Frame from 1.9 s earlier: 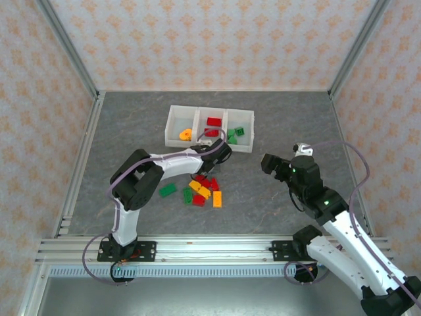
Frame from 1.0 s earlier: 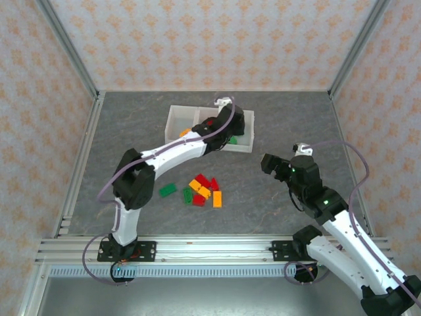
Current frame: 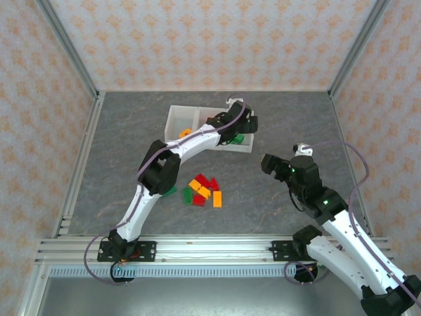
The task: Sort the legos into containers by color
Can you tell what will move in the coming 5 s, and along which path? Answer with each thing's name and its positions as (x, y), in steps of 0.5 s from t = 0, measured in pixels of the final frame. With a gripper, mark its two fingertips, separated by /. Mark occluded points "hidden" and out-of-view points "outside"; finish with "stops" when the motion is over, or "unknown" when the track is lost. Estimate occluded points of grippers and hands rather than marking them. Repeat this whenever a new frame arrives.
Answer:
robot's left gripper: (230, 121)/(251, 120) (212, 120)/(235, 120) (205, 162)/(223, 163) (204, 176)/(218, 176) (213, 178)/(223, 178) (218, 176)/(232, 177) (211, 173)/(226, 175) (212, 176)/(223, 178) (212, 178)/(225, 181) (210, 179)/(224, 183) (214, 183)/(225, 186)

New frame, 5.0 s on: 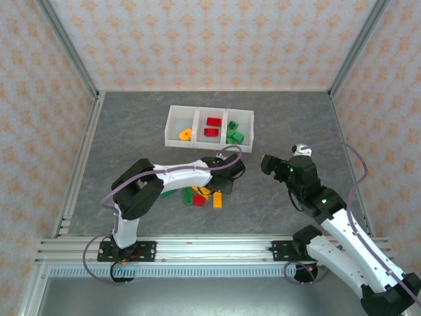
robot's left gripper: (214, 183)/(226, 186) (220, 184)/(227, 186) (214, 162)/(221, 163) (202, 115)/(209, 114) (204, 126)/(211, 126) (197, 122)/(215, 121) (204, 138)/(225, 139) (191, 165)/(209, 165) (196, 172)/(209, 171) (209, 172)/(221, 171) (217, 162)/(235, 163)

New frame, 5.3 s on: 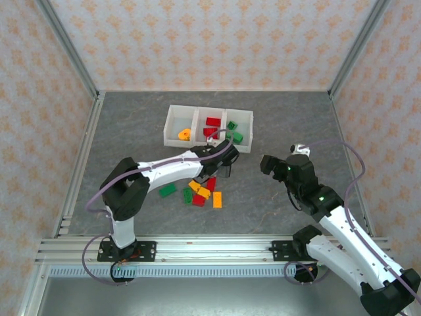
long red lego brick: (210, 184) (210, 184) (211, 184) hidden hidden hidden (209, 123) stops
small orange lego brick: (195, 185) (195, 185) (195, 185) (195, 185) (195, 185) (195, 185) (195, 185) (195, 185) (196, 187) (198, 187) (205, 184)
robot's left gripper: (203, 165)/(223, 168) (201, 177)/(218, 181) (209, 179)/(216, 180) (206, 145)/(212, 145) (199, 120)/(205, 120) (195, 115)/(212, 114) (182, 112)/(206, 109) (186, 165)/(206, 165) (188, 178)/(206, 175) (188, 181)/(206, 178) (206, 170)/(223, 167)

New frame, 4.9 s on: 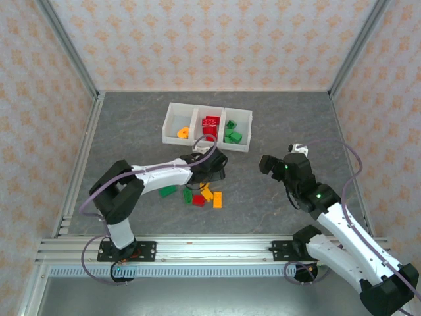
small orange lego brick: (205, 184) (205, 184) (205, 184) (204, 185) (202, 186) (201, 186) (199, 188) (189, 170) hidden (181, 121) (184, 120)
robot's left gripper: (202, 175)/(218, 172) (196, 168)/(219, 169) (194, 174)/(211, 178) (199, 178)/(211, 182) (196, 175)/(212, 180) (195, 178)/(209, 183) (195, 180)/(205, 183) (186, 165)/(193, 166) (172, 111)/(179, 110) (170, 108)/(177, 107) (156, 112)/(178, 108)

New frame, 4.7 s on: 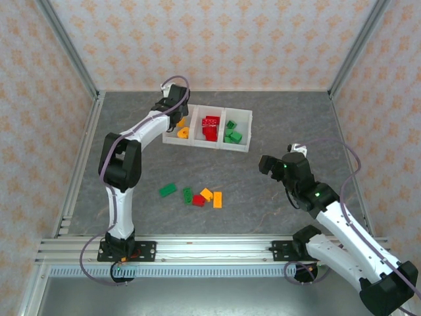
robot's left gripper: (162, 107)/(178, 105) (154, 119)/(177, 114) (179, 163)/(199, 163) (206, 186)/(224, 187) (213, 207)/(231, 209) (211, 207)/(228, 210) (213, 203)/(224, 204) (215, 194)/(222, 194) (209, 162)/(215, 162) (179, 124)/(185, 124) (167, 122)/(175, 122)

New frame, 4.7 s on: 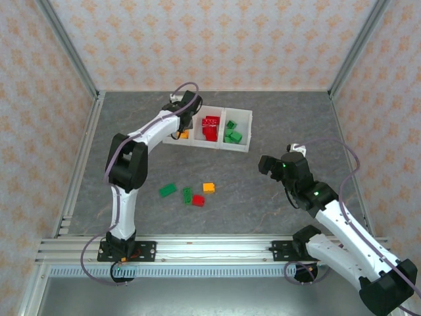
robot's left gripper: (172, 122)/(178, 122) (165, 124)/(179, 123) (163, 120)/(184, 117) (179, 161)/(202, 161) (197, 178)/(218, 179) (207, 183)/(221, 184) (204, 186)/(219, 188) (205, 185)/(214, 187) (188, 146)/(197, 146) (164, 114)/(172, 112) (165, 109)/(181, 107)

